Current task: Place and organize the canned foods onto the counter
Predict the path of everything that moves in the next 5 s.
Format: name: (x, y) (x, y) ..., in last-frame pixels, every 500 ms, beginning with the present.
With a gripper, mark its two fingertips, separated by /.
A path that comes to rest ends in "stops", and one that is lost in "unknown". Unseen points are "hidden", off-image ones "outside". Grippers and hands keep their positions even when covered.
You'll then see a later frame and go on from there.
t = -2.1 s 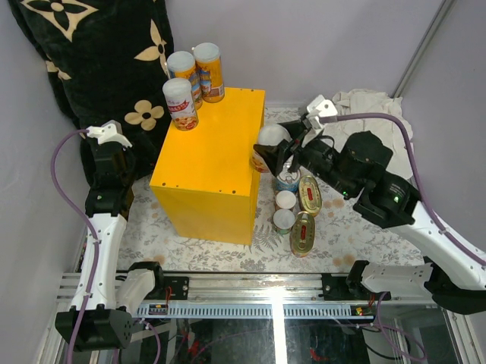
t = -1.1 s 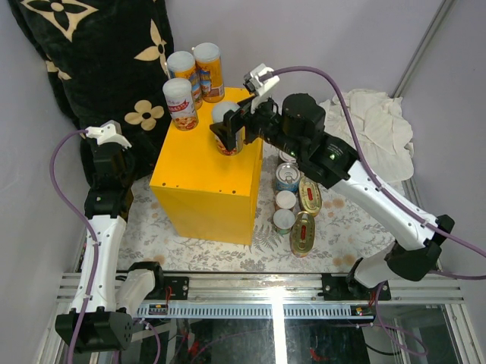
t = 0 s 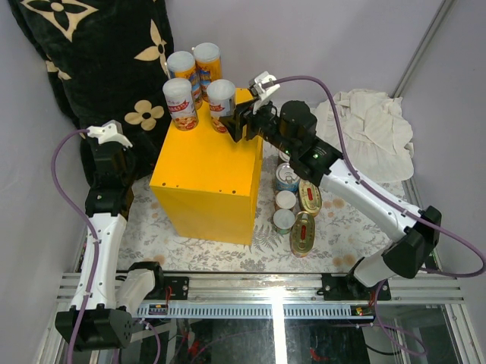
tall white and red can: (222, 106) (213, 99) (207, 99) stops
robot's right gripper: (221, 118)/(237, 106) (212, 114)/(225, 104) (208, 114)/(221, 104) (224, 122)/(248, 108) (265, 106)/(291, 96) (267, 114)/(294, 106) (292, 157)/(320, 156) (273, 182)/(298, 179) (271, 185)/(295, 183) (267, 178)/(291, 176) (268, 177)/(291, 175)

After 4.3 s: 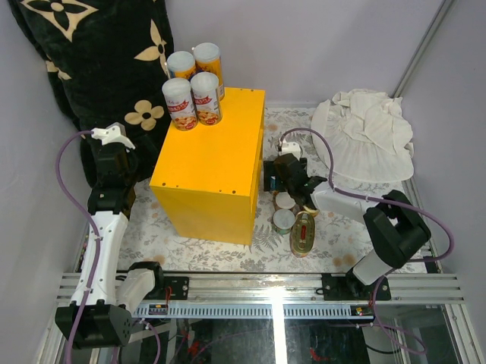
light blue metal can: (280, 177) (283, 175) (286, 173) (284, 144) (279, 96) (251, 88) (252, 94) (254, 101) (254, 102) stops
robot's right gripper: (268, 181)/(292, 178) (266, 175)/(288, 173) (273, 175)/(296, 171) (280, 158)/(305, 153) (280, 97)/(311, 90) (235, 91)/(261, 80) (230, 93)/(257, 81) (241, 102)/(267, 88) (228, 94)/(254, 79) (226, 86)/(252, 70) (243, 99)/(268, 83)

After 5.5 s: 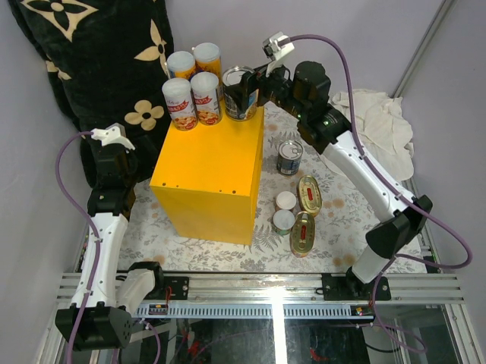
robot's right gripper: (227, 87)/(251, 71) (222, 79)/(245, 64) (223, 65)/(248, 49) (240, 74)/(264, 57) (233, 87)/(254, 69) (229, 95)/(249, 77) (230, 94)/(248, 78) (233, 97)/(251, 80) (236, 94)/(257, 75) (228, 51)/(251, 25) (213, 66)/(229, 43)

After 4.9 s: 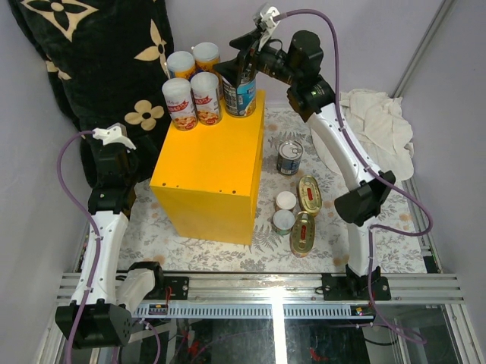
dark blue metal can: (289, 158) (289, 158) (289, 158) (289, 158) (289, 158) (289, 157) (288, 153) (290, 151) (296, 157) (305, 146) (310, 119)
robot's right gripper: (213, 66)/(230, 43) (210, 58)/(225, 33) (221, 64)/(236, 42) (309, 93)/(336, 90) (299, 166)/(322, 169) (281, 156)/(303, 153) (279, 152)/(301, 148) (282, 151)/(303, 148) (287, 155)/(309, 153) (296, 145)/(320, 143) (300, 120)/(326, 113)

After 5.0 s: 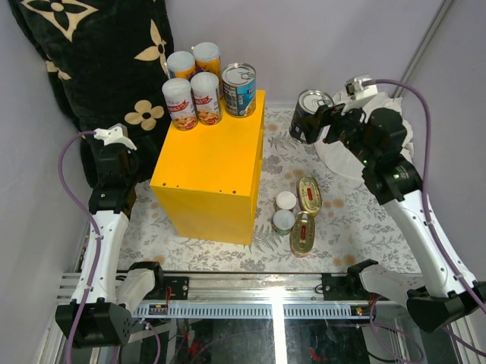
tall white and red can: (206, 99) (206, 99) (206, 99) (206, 99) (206, 99) (206, 99) (206, 99) (206, 99) (206, 99) (209, 99) (219, 104)
dark blue metal can: (311, 117) (281, 110) (243, 126) (240, 125) (238, 123) (238, 119) (238, 115) (239, 113) (239, 113) (243, 113) (256, 113)
yellow box counter: (211, 163) (211, 163) (211, 163) (211, 163) (211, 163) (211, 163) (211, 163) (211, 163) (211, 163) (215, 164) (232, 170)
tall white and red can: (180, 104) (180, 104) (180, 104) (180, 104) (180, 104) (180, 104) (180, 104) (180, 104) (180, 104) (183, 106) (194, 114)
tall yellow can: (185, 80) (185, 80) (185, 80) (185, 80) (185, 80) (185, 80) (185, 80) (185, 80) (185, 80) (186, 82) (191, 88)
robot's left gripper: (144, 167)/(168, 155) (144, 167)/(168, 155) (143, 167)/(168, 155) (143, 167)/(168, 155) (143, 167)/(168, 155) (143, 166)/(168, 155) (143, 166)/(168, 155) (143, 166)/(168, 155) (143, 166)/(168, 155) (151, 170)/(173, 156) (170, 174)/(193, 162)
robot's right gripper: (300, 117)/(326, 109) (282, 107)/(299, 93) (235, 129)/(250, 113) (228, 133)/(243, 114) (231, 131)/(251, 110) (235, 131)/(255, 112) (235, 129)/(255, 112) (234, 129)/(256, 112) (279, 152)/(302, 131) (276, 191)/(298, 185) (281, 202)/(305, 202)

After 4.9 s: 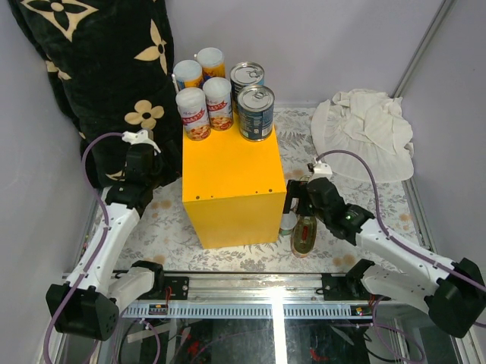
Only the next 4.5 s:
small orange can with white lid: (285, 203) hidden (291, 199) (312, 151) (295, 139) (261, 149) (233, 150) (221, 149) stops
robot's left gripper: (170, 174)/(193, 162) (166, 173)/(190, 161) (160, 173)/(185, 162) (154, 173)/(178, 160) stops
robot's right gripper: (281, 201)/(305, 201) (275, 203)/(299, 201) (283, 195)/(303, 195) (301, 148)/(324, 146) (293, 130)/(315, 122) (252, 156)/(268, 139) (217, 152)/(233, 136) (208, 154)/(229, 131) (213, 150)/(234, 123) (225, 173)/(234, 156)

